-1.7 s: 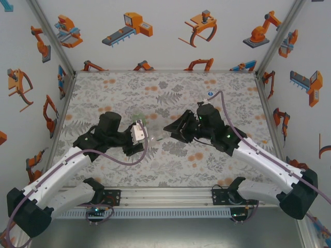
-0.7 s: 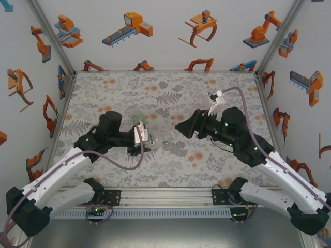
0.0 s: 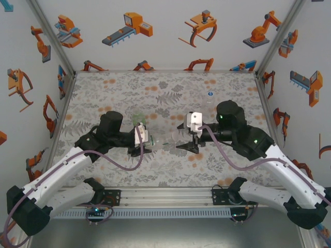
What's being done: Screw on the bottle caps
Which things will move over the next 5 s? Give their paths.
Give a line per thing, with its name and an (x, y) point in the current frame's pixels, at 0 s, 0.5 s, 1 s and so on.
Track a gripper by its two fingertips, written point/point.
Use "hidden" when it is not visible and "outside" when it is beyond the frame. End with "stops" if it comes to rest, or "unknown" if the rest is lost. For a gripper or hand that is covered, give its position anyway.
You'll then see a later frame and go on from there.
clear bottle with green-white label: (159, 140) (159, 140) (159, 141) (159, 141) (158, 141) (160, 140) (163, 136) (166, 133) (170, 142) (172, 146) (172, 147)
white bottle cap: (176, 136) (176, 136) (176, 137) (175, 137) (174, 138) (176, 136) (180, 133) (183, 129) (187, 139) (189, 144) (189, 144)
robot's left gripper: (155, 137)/(155, 149) (155, 138)/(155, 150) (155, 138)/(155, 150) (155, 139)/(155, 151) (154, 139)/(154, 151) (155, 138)/(155, 150) (157, 129)/(158, 140) (164, 127)/(163, 139) (166, 137)/(165, 149) (168, 142)/(166, 153) (168, 142)/(166, 153)
robot's right gripper: (173, 143)/(174, 127) (170, 145)/(169, 130) (170, 144)/(169, 131) (169, 142)/(169, 132) (169, 134)/(173, 128) (177, 127)/(181, 132) (178, 120)/(184, 125) (190, 124)/(198, 119) (188, 144)/(191, 128) (185, 152)/(185, 137) (184, 149)/(186, 135)

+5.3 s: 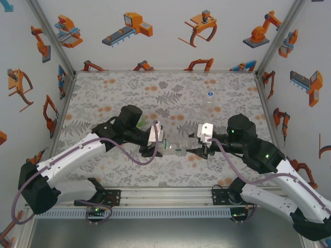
clear bottle with green-white label: (172, 147) (172, 147) (171, 146) (169, 143) (168, 142) (167, 141) (166, 139) (167, 134) (167, 128) (180, 119) (190, 111)
white bottle cap: (189, 144) (189, 144) (189, 143) (186, 139) (183, 136) (180, 135) (178, 133) (180, 129) (183, 124) (191, 111) (198, 99)
robot's left gripper: (169, 142)/(166, 154) (169, 142)/(166, 154) (168, 142)/(166, 153) (166, 137)/(166, 149) (165, 137)/(165, 149) (166, 134)/(166, 146) (166, 134)/(166, 146) (166, 134)/(166, 146) (165, 119)/(169, 140) (149, 97)/(161, 113) (138, 90)/(154, 97)
robot's right gripper: (183, 148)/(185, 135) (183, 148)/(184, 136) (183, 145)/(184, 136) (187, 127)/(192, 127) (191, 125)/(195, 129) (185, 123)/(195, 128) (177, 124)/(184, 127) (177, 125)/(183, 128) (181, 115)/(188, 118) (188, 100)/(196, 101) (191, 90)/(199, 90)

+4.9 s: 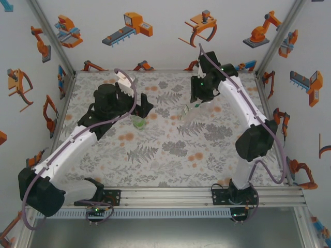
clear bottle with green-white label: (189, 112) (194, 106) (194, 107) (193, 106) (192, 105) stops
white bottle cap: (198, 101) (200, 95) (199, 96) (197, 96) (196, 95) (195, 91) (194, 90) hidden hidden hidden (194, 90)
robot's left gripper: (137, 90)/(153, 98) (139, 95)/(155, 98) (129, 93)/(143, 89) (129, 96)/(142, 93) (129, 96)/(143, 94) (128, 98)/(142, 97) (125, 101)/(140, 99) (117, 97)/(134, 96) (111, 103)/(128, 102) (103, 109)/(121, 108) (102, 113)/(120, 112)
robot's right gripper: (191, 93)/(199, 93) (192, 87)/(200, 86) (192, 89)/(200, 88) (189, 89)/(197, 88) (189, 88)/(197, 87) (187, 83)/(197, 82) (182, 79)/(192, 77) (159, 102)/(166, 98) (141, 122)/(148, 114) (131, 114)/(140, 105) (128, 112)/(136, 105)

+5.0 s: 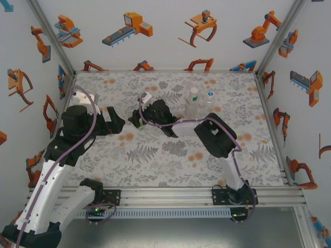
green bottle: (139, 120) (145, 118) (151, 117) (157, 115) (165, 107) (164, 101) (163, 99) (164, 98) (164, 97) (163, 95) (153, 89)
robot's left gripper: (102, 113)/(120, 112) (101, 115)/(120, 114) (108, 111)/(125, 110) (123, 104)/(138, 104) (142, 93)/(152, 103) (151, 89)/(156, 109) (166, 90)/(167, 111) (169, 93)/(170, 111) (169, 92)/(170, 111) (170, 95)/(170, 109) (162, 91)/(165, 102)
robot's right gripper: (128, 112)/(136, 105) (128, 112)/(134, 106) (134, 111)/(140, 105) (149, 105)/(156, 99) (156, 99)/(162, 90) (158, 94)/(160, 82) (158, 92)/(158, 80) (158, 94)/(158, 82) (157, 94)/(157, 82) (157, 92)/(157, 80) (164, 91)/(170, 73)

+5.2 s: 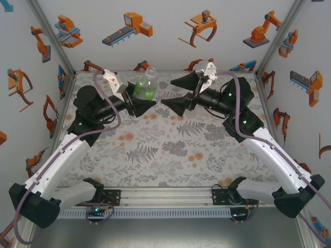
green bottle: (146, 86) (126, 85) (120, 91) (115, 97) (111, 101) (111, 101) (111, 101) (111, 101) (116, 103) (123, 106) (137, 112)
robot's left gripper: (148, 86)/(153, 96) (127, 86)/(134, 93) (118, 96)/(127, 101) (113, 102)/(122, 106) (109, 101)/(118, 105) (109, 101)/(118, 105) (109, 101)/(119, 105) (109, 101)/(119, 105) (110, 101)/(119, 105) (120, 105)/(128, 110) (141, 108)/(146, 116)
robot's right gripper: (165, 92)/(172, 76) (153, 119)/(159, 109) (147, 146)/(153, 139) (145, 158)/(151, 152) (146, 164)/(152, 157) (145, 164)/(151, 157) (145, 164)/(150, 158) (145, 164)/(150, 158) (145, 163)/(149, 158) (154, 140)/(159, 137) (170, 115)/(175, 112)

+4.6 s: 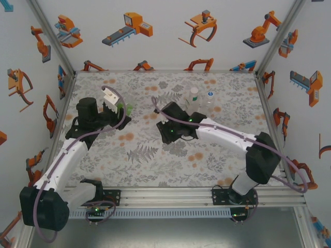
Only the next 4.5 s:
green bottle: (125, 107) (140, 114) (156, 120) (158, 125) (160, 129) (160, 129) (160, 129) (158, 128) (158, 126) (159, 125)
translucent bottle cap: hidden hidden (179, 118) (178, 123) (177, 127) (176, 126) (176, 126) (174, 124) stops
robot's left gripper: (124, 106)/(132, 112) (146, 110)/(150, 119) (159, 118)/(160, 130) (161, 122)/(161, 135) (162, 125)/(161, 138) (162, 125)/(161, 138) (162, 125)/(162, 138) (161, 124)/(161, 137) (158, 118)/(160, 130) (159, 120)/(161, 132)
robot's right gripper: (159, 133)/(164, 130) (170, 113)/(175, 109) (174, 117)/(177, 109) (175, 123)/(175, 114) (175, 128)/(175, 118) (174, 128)/(174, 119) (174, 127)/(174, 118) (171, 124)/(172, 115) (169, 109)/(173, 107) (174, 109)/(178, 113)

